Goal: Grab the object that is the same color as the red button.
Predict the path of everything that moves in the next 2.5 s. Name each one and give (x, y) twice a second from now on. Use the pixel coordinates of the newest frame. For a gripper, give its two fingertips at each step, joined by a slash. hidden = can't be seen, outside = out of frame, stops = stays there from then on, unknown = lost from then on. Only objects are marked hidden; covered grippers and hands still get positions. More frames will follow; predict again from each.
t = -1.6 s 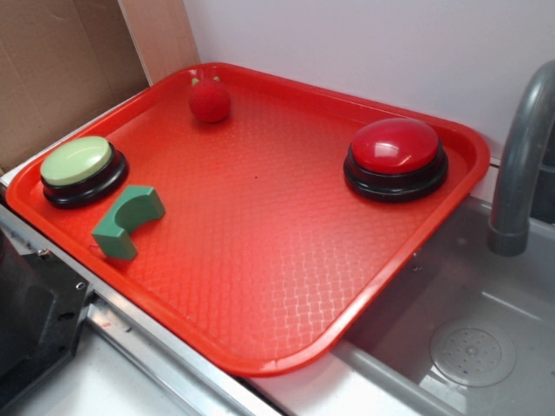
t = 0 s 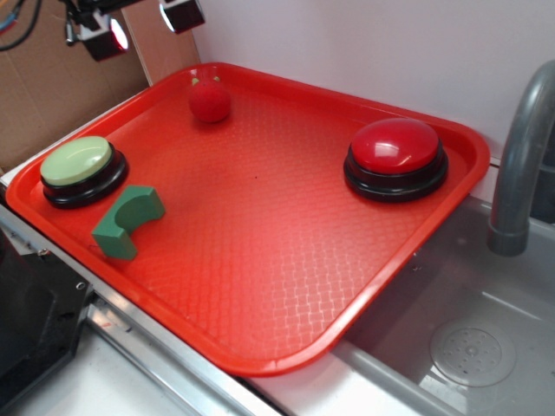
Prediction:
red plush ball: (210, 101) (211, 100) (215, 98) (213, 91) (193, 62) (177, 53)
robot's right gripper: (127, 57)/(187, 33) (169, 100)/(218, 74) (199, 116)/(241, 94) (202, 115)/(239, 102) (196, 80)/(234, 82) (172, 75)/(202, 85)

